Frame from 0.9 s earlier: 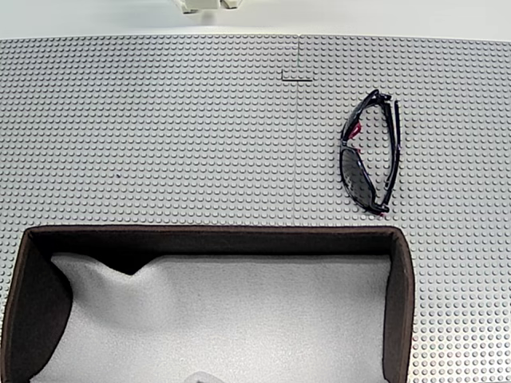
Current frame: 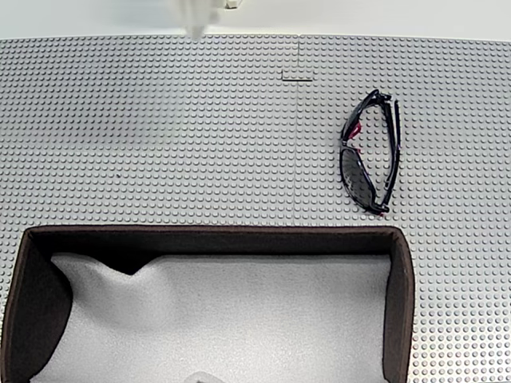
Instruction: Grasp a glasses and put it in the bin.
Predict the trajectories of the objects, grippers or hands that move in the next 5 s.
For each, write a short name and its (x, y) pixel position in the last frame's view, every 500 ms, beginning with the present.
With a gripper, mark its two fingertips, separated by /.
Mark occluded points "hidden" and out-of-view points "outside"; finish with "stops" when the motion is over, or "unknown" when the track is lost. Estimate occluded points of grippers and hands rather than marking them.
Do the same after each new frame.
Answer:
black sunglasses with pink accents: (370, 153) (370, 153) (370, 153) (370, 153) (378, 151) (379, 145) (350, 129) (298, 170) (284, 260) (235, 322) (224, 334)
white robot gripper: (192, 38)/(198, 38) (259, 48)/(271, 51) (324, 87)/(347, 88) (348, 115)/(394, 111) (343, 128)/(369, 125) (329, 133)/(341, 131) (283, 109)/(296, 105) (224, 137)/(238, 134) (214, 224)/(231, 221) (236, 208)/(277, 211) (156, 68)/(190, 66)

